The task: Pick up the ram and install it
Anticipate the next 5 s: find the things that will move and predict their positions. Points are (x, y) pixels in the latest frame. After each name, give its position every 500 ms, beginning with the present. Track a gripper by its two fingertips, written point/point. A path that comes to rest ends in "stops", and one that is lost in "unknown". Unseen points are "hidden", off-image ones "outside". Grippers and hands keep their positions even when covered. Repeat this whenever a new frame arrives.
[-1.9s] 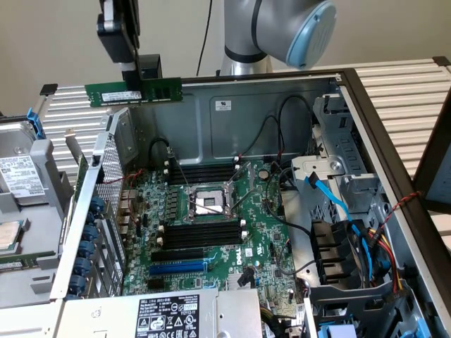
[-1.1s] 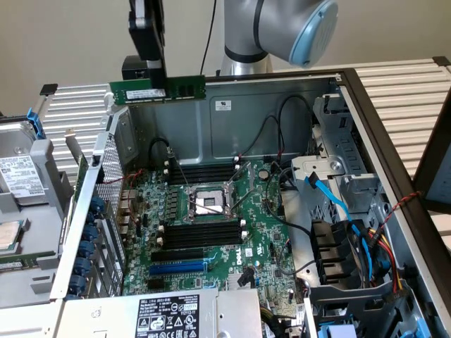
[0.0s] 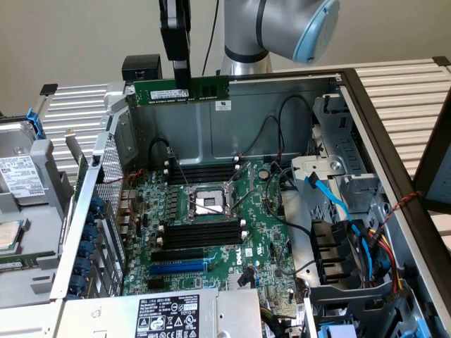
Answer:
green RAM stick: (182, 91) (182, 94) (183, 96) (183, 96) (183, 96) (183, 96) (185, 100) (190, 107) (193, 114) (195, 122) (196, 129)
black two-finger gripper: (183, 89)/(183, 86) (183, 93)/(184, 89) (183, 94)/(184, 91) (183, 95)/(184, 92) (183, 95)/(184, 92) (183, 95)/(184, 92) (186, 99)/(187, 95) (191, 105)/(192, 101) (194, 112)/(195, 109) (197, 120)/(197, 117) (197, 128)/(197, 124)

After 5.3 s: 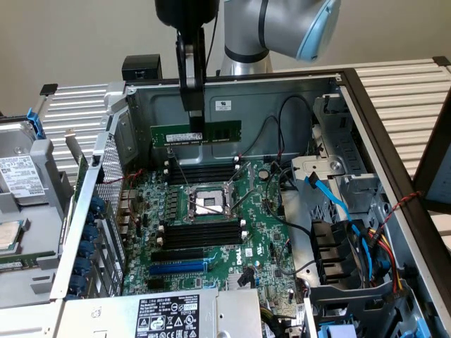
green RAM stick: (197, 134) (197, 141) (198, 148) (199, 155) (198, 162) (196, 169) (195, 175) (196, 182) (197, 189) (197, 195) (198, 201)
black two-finger gripper: (197, 132)/(197, 129) (198, 140)/(198, 136) (199, 147)/(199, 143) (200, 154)/(200, 150) (199, 161)/(199, 157) (197, 168)/(197, 164) (196, 175)/(196, 171) (196, 181)/(196, 178) (197, 188)/(197, 184) (197, 194)/(197, 191) (198, 201)/(198, 197)

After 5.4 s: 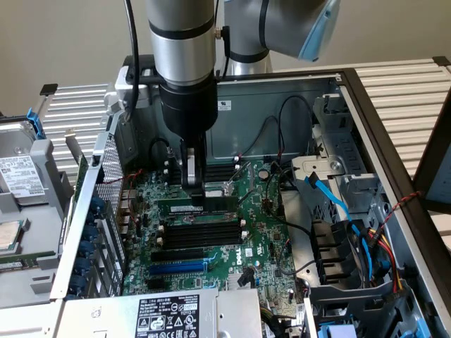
green RAM stick: (198, 206) (198, 208) (198, 211) (199, 215) (199, 217) (200, 219) (201, 221) stops
black two-finger gripper: (198, 206)/(198, 202) (198, 208)/(198, 205) (198, 211)/(198, 207) (199, 214)/(199, 211) (199, 216)/(199, 213) (200, 218)/(200, 215) (201, 220)/(201, 217) stops

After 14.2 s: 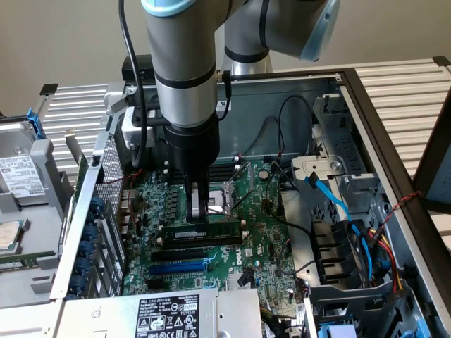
black two-finger gripper: (201, 232)/(201, 229) (201, 232)/(201, 229) (201, 234)/(201, 227) (201, 234)/(200, 224) (201, 229)/(200, 219) (200, 226)/(200, 216) stops

